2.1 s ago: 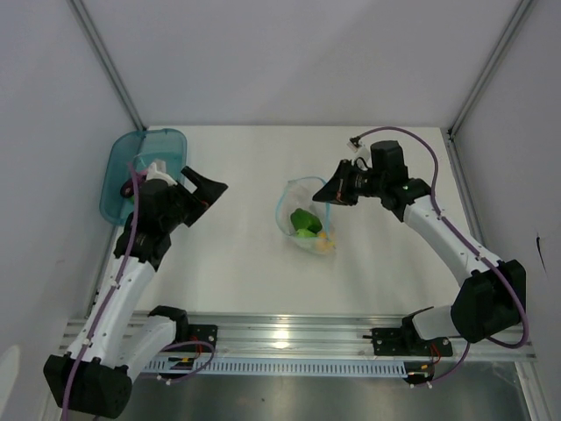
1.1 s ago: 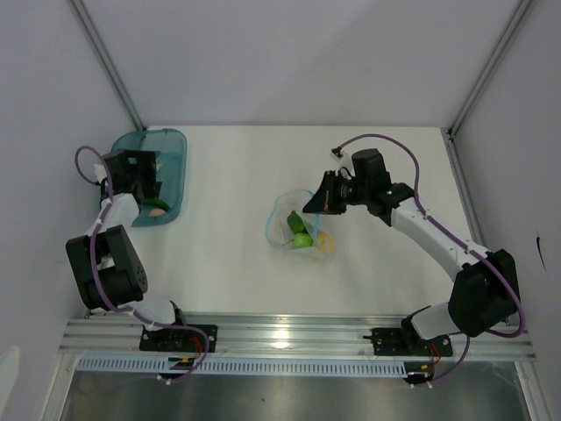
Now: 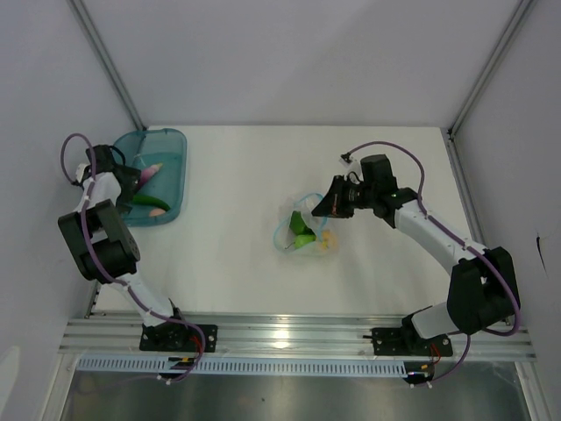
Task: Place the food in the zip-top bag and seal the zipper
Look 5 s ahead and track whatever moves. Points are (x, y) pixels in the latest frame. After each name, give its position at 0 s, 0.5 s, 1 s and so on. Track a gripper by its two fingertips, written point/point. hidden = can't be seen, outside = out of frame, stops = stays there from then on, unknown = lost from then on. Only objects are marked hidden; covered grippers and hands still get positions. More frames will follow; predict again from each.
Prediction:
long green chili pepper: (145, 202) (145, 202) (145, 203) (145, 203) (144, 207) (144, 206) (145, 206) (145, 206) (147, 204) (148, 198) (153, 189)
brown egg: (157, 211) (157, 212) (157, 213) (157, 213) (157, 213) (148, 215) stops
robot's left gripper: (130, 207)/(137, 183) (137, 215)/(144, 193) (136, 215)/(144, 194) (136, 217)/(143, 197) (138, 214)/(142, 203) (140, 210)/(143, 203) (142, 209)/(144, 203) (141, 210)/(143, 203) (142, 207)/(143, 200) (138, 203)/(139, 196) (134, 189)/(135, 181)
robot's right gripper: (312, 213)/(312, 213) (312, 215)/(312, 215) (312, 215)/(312, 215) (313, 216)/(313, 216) (314, 214)/(314, 214) (314, 214)/(314, 214) (314, 214)/(314, 214) (311, 216)/(311, 216) (308, 218)/(308, 218) (306, 220)/(306, 220) (301, 220)/(301, 220)

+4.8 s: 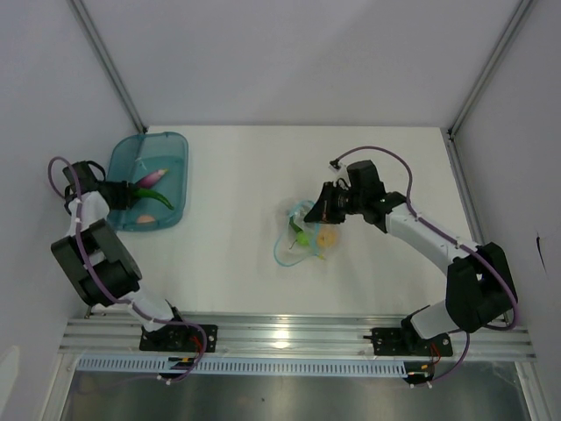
clear zip-top bag with blue zipper: (305, 233) (301, 231) (296, 224) (287, 218) (280, 215) (279, 215) (281, 217) (283, 219) (283, 220) (287, 218) (292, 216)
long green chili pepper: (149, 195) (173, 183) (212, 179) (248, 189) (263, 200) (271, 207) (275, 215) (278, 218) (282, 218) (289, 218) (296, 218)
dark green bell pepper: (301, 225) (302, 224) (301, 221) (295, 218) (286, 219) (283, 221) (290, 222) (294, 224) (295, 226) (300, 224) (305, 222)
light green fruit: (304, 238) (302, 235) (299, 232) (292, 232) (283, 233) (280, 234) (285, 235) (288, 237) (288, 239) (293, 236) (297, 233)
orange fruit: (326, 238) (323, 235) (319, 234) (312, 237) (300, 240) (294, 244) (297, 245) (299, 247) (300, 249) (306, 247) (313, 245)
robot's left gripper: (137, 197)/(137, 189) (139, 182)/(139, 174) (215, 168)/(216, 165) (240, 179)/(243, 181) (258, 191)/(262, 192) (271, 205)/(275, 205) (270, 213)/(275, 212) (264, 210)/(284, 201) (254, 199)/(273, 198) (229, 193)/(249, 186) (193, 205)/(209, 187)
robot's right gripper: (304, 220)/(304, 220) (298, 217)/(298, 217) (287, 206)/(287, 206) (281, 205)/(281, 205) (278, 197)/(278, 197) (280, 195)/(280, 195) (281, 195)/(281, 195) (284, 194)/(284, 194) (289, 197)/(289, 197) (294, 204)/(294, 204) (300, 194)/(300, 194)

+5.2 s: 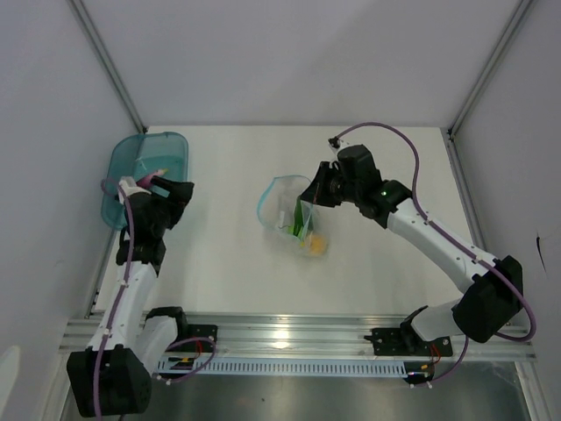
clear zip-top bag with blue zipper: (293, 215) (293, 219) (293, 221) (293, 221) (295, 222) (298, 222) (300, 223) (302, 224) stops
purple eggplant: (146, 185) (146, 185) (146, 185) (146, 185) (146, 185) (146, 185) (146, 185) (147, 187) (148, 187) (149, 184) (150, 173)
orange fruit: (315, 245) (317, 246) (317, 246) (316, 246) (318, 245) (319, 245) (320, 244) (321, 243) (322, 243) stops
robot's left gripper: (178, 204)/(190, 183) (144, 208)/(145, 181) (140, 198)/(135, 171) (134, 196)/(128, 167) (145, 200)/(139, 173) (147, 198)/(140, 172) (147, 199)/(140, 175) (149, 203)/(142, 182) (147, 193)/(144, 183) (149, 194)/(145, 185) (148, 179)/(143, 169)
robot's right gripper: (302, 196)/(302, 196) (304, 201)/(304, 201) (305, 204)/(305, 204) (306, 203)/(306, 203) (310, 204)/(310, 204) (311, 208)/(311, 208) (314, 210)/(314, 210) (316, 210)/(316, 210) stops

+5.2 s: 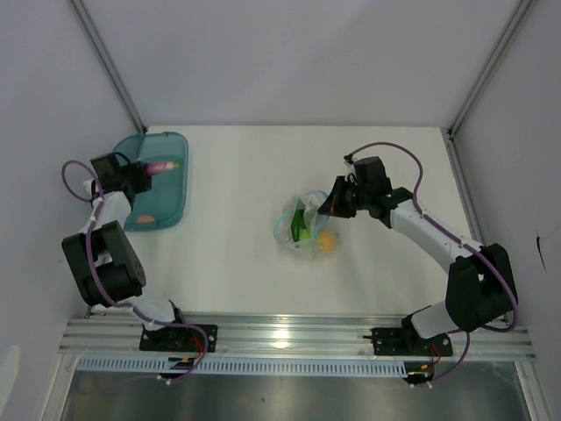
clear zip-top bag with blue zipper: (305, 225) (302, 224) (302, 217) (301, 212) (301, 215) (300, 221) (301, 226) (301, 228) (299, 224) stops
long green chili pepper: (297, 223) (293, 223) (296, 216) (297, 213) (297, 218) (297, 222) (303, 227) (309, 229) (302, 223) (296, 219) (295, 221)
purple eggplant: (151, 169) (182, 166) (228, 189) (264, 211) (276, 222) (279, 219) (285, 218) (293, 220) (299, 220) (302, 222) (302, 223)
light green fruit: (305, 235) (303, 235) (305, 229) (306, 226) (308, 229) (309, 233) (314, 241) (320, 247) (314, 242) stops
orange fruit: (326, 241) (323, 241) (323, 238) (322, 235) (323, 237) (321, 243) (315, 249) stops
robot's left gripper: (149, 176)/(145, 165) (174, 166)/(173, 157) (236, 185)/(236, 182) (270, 204)/(272, 203) (275, 224)/(279, 218) (278, 218)/(281, 210) (282, 216)/(286, 208) (289, 224)/(301, 213) (281, 219)/(298, 209) (245, 196)/(265, 190) (170, 206)/(185, 180)
robot's right gripper: (319, 211)/(319, 211) (312, 211)/(312, 211) (310, 199)/(310, 199) (305, 193)/(305, 193) (303, 201)/(303, 201) (296, 206)/(296, 206) (290, 209)/(290, 209) (291, 209)/(291, 209) (301, 198)/(301, 198) (312, 199)/(312, 199) (312, 204)/(312, 204)

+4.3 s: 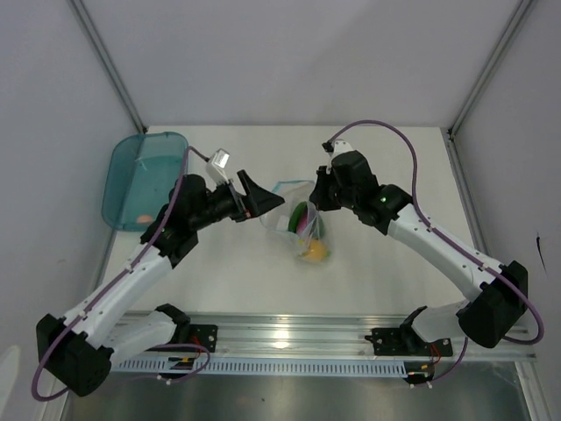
clear zip-top bag with blue zipper: (297, 221) (297, 223) (297, 225) (298, 230) (300, 235) (302, 237) (304, 238) (306, 242) (307, 247) stops
long green chili pepper: (296, 218) (295, 220) (295, 222) (294, 226) (294, 231) (295, 234) (297, 238) (298, 240) (299, 243) stops
purple eggplant: (302, 221) (302, 223) (302, 224) (302, 229) (302, 234) (303, 236) (305, 238) (306, 240) (308, 242) stops
dark green bell pepper: (314, 229) (314, 230) (314, 231) (317, 235) (322, 238) (325, 241) (329, 243) stops
light green fruit: (310, 239) (310, 241) (310, 243) (313, 245) (316, 248) (319, 249) (321, 249) hidden hidden hidden hidden
orange fruit: (315, 251) (316, 252) (316, 254) (319, 255) (322, 256) (324, 256) (326, 256) (328, 257) stops
robot's left gripper: (265, 204)/(282, 199) (188, 196)/(207, 175) (148, 206)/(158, 177) (134, 209)/(150, 186) (126, 217)/(144, 198) (127, 221)/(148, 207) (131, 224)/(153, 211) (134, 218)/(159, 207) (123, 205)/(149, 201) (122, 218)/(148, 215) (127, 226)/(151, 223)
robot's right gripper: (310, 198)/(310, 198) (313, 203)/(313, 203) (310, 207)/(310, 207) (307, 213)/(307, 213) (307, 219)/(307, 219) (308, 221)/(308, 221) (310, 224)/(310, 224) (311, 225)/(311, 225) (309, 231)/(309, 231) (304, 236)/(304, 236) (304, 237)/(304, 237)

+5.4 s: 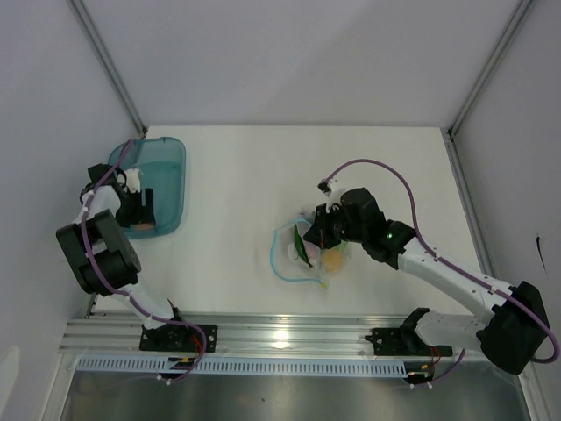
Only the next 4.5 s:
teal plastic bin: (143, 188) (143, 188) (143, 188) (143, 189) (144, 203) (146, 220) (147, 225) (147, 224) (147, 216) (147, 210)
brown egg: (143, 225) (143, 225) (143, 226) (143, 226) (155, 235) (158, 239) (162, 228) (161, 216) (152, 205) (146, 197)
robot's left gripper: (131, 225)/(155, 223) (135, 229)/(158, 227) (137, 231)/(159, 229) (137, 231)/(155, 230) (138, 227)/(154, 226) (140, 220)/(149, 219) (136, 222)/(152, 219) (145, 210)/(152, 208) (151, 169)/(151, 168) (149, 178)/(160, 172)

